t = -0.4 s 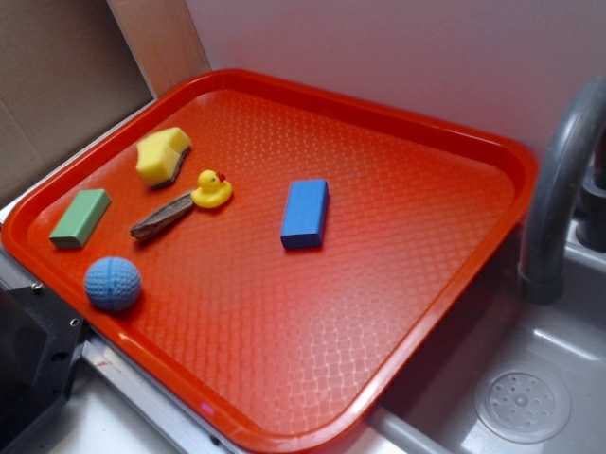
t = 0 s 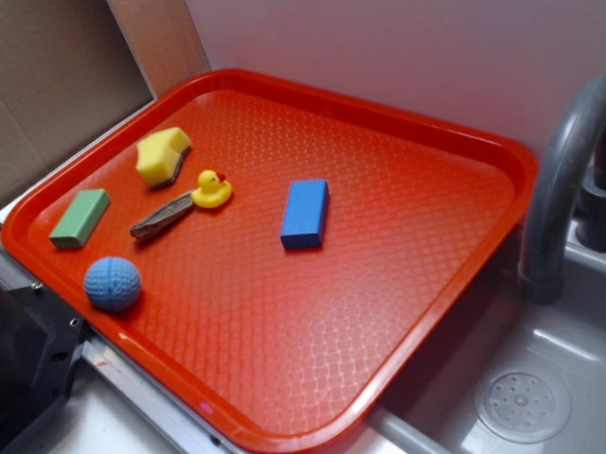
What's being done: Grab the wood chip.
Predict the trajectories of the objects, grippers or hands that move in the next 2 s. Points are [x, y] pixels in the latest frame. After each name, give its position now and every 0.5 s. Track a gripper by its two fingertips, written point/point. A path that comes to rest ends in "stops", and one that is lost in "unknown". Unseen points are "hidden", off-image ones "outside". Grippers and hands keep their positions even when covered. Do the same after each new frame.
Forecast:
robot's right gripper: outside [95, 106]/[138, 126] [136, 180]/[176, 197] [157, 210]/[187, 228] [157, 209]/[177, 221]

